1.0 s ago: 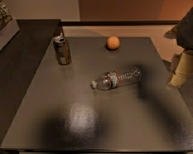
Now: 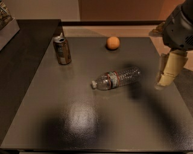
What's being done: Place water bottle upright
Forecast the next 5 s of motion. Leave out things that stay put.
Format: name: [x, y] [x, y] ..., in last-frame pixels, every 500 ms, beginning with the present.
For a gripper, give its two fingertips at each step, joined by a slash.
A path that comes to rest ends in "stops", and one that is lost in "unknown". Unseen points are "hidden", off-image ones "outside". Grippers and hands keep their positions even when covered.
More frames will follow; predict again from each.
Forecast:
clear plastic water bottle: [117, 79] [117, 79] [117, 79] [117, 79] [117, 79] [117, 79] [117, 79] [117, 78] [116, 76] [117, 67] [116, 56]
robot gripper: [159, 88]/[151, 34] [147, 92]/[134, 38] [135, 98]/[118, 45] [128, 96]/[113, 47] [125, 93]/[111, 49] [121, 95]/[108, 55] [118, 96]/[106, 62] [115, 93]/[107, 67] [112, 86]/[109, 70] [112, 75]/[110, 60] [111, 64]/[112, 49]

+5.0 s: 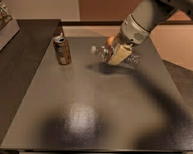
clear plastic water bottle: [116, 56] [115, 51] [113, 46] [112, 43] [112, 42] [112, 43] [112, 46] [112, 49] [111, 52] [111, 53] [111, 54]
robot gripper: [111, 64]/[112, 49] [108, 58]/[110, 43] [106, 52]/[109, 37] [104, 47]/[109, 33] [104, 46]/[109, 33] [104, 47]/[109, 35] [105, 49]/[109, 39] [105, 52]/[109, 42] [104, 54]/[109, 44] [104, 55]/[109, 45] [105, 56]/[109, 46]

